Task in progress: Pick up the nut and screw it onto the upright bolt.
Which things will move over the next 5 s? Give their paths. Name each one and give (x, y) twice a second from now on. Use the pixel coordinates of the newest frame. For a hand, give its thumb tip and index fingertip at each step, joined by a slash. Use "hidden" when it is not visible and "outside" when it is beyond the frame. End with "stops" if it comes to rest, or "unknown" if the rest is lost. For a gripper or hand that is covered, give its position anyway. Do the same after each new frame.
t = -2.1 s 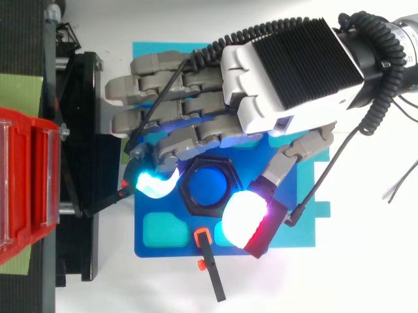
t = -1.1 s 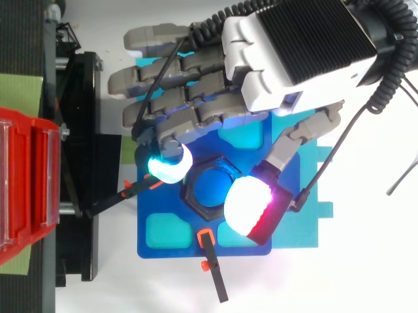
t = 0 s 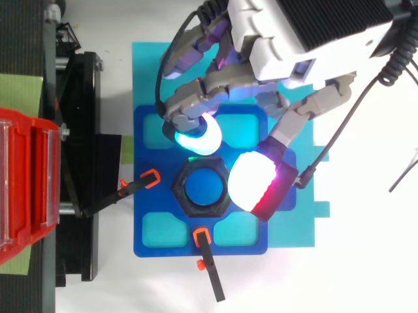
five-fingered robot hand: (244, 193)/(205, 143) (251, 199)/(152, 150) (250, 211)/(131, 169) (249, 198)/(154, 162) (252, 188)/(177, 149) (251, 192)/(176, 152) (250, 200)/(170, 158) (249, 207)/(164, 165) (248, 208)/(166, 166) (247, 207)/(170, 165) (246, 203)/(177, 161)

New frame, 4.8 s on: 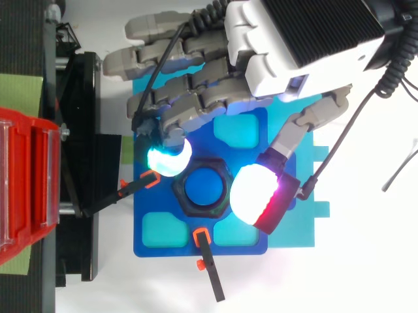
five-fingered robot hand: (246, 206)/(172, 165) (247, 198)/(187, 154) (249, 194)/(198, 146) (249, 194)/(204, 144) (249, 191)/(207, 138) (255, 195)/(150, 134) (248, 208)/(135, 160) (240, 219)/(137, 186) (242, 220)/(151, 188) (243, 214)/(164, 177) (248, 205)/(181, 163)

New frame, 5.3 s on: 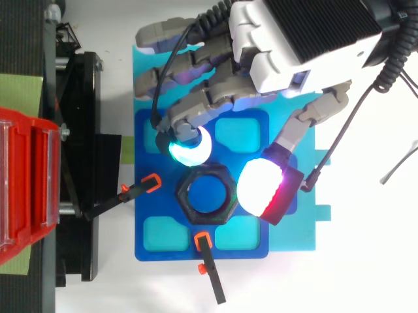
five-fingered robot hand: (252, 198)/(193, 155) (254, 197)/(191, 147) (256, 205)/(141, 146) (243, 213)/(130, 165) (236, 221)/(132, 181) (237, 228)/(143, 189) (237, 232)/(147, 193) (238, 231)/(150, 192) (239, 231)/(151, 192) (240, 237)/(152, 198) (240, 238)/(155, 199)

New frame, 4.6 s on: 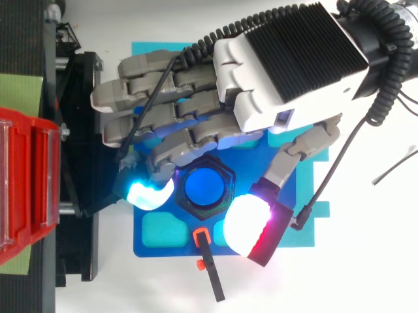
five-fingered robot hand: (240, 237)/(153, 198) (240, 238)/(156, 200) (243, 236)/(159, 199) (246, 232)/(162, 195) (248, 225)/(166, 188) (251, 218)/(170, 180) (256, 205)/(179, 161) (259, 194)/(205, 149) (260, 198)/(188, 148) (257, 207)/(155, 155) (248, 208)/(147, 167)

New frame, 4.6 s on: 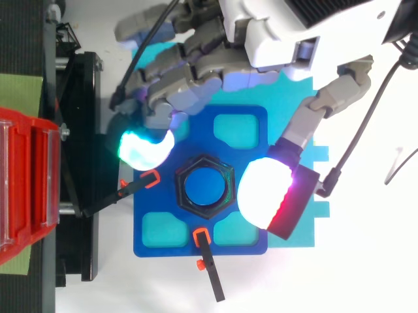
five-fingered robot hand: (257, 209)/(148, 156) (246, 208)/(146, 170) (234, 208)/(145, 183) (233, 208)/(154, 185) (239, 206)/(168, 177) (245, 198)/(178, 165) (246, 197)/(177, 162) (243, 205)/(163, 172) (241, 214)/(150, 182) (240, 219)/(143, 188) (240, 221)/(147, 190)

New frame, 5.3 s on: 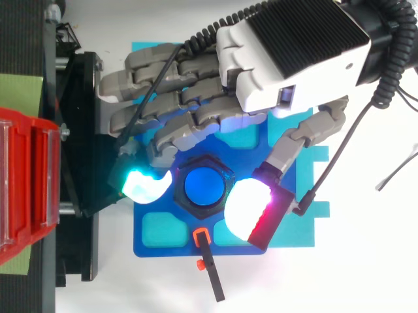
five-fingered robot hand: (240, 222)/(149, 191) (239, 219)/(152, 188) (238, 216)/(156, 185) (238, 214)/(158, 182) (238, 211)/(160, 180) (239, 209)/(162, 177) (239, 205)/(170, 170) (242, 196)/(177, 158) (247, 188)/(193, 149) (255, 182)/(215, 144) (262, 178)/(194, 134)

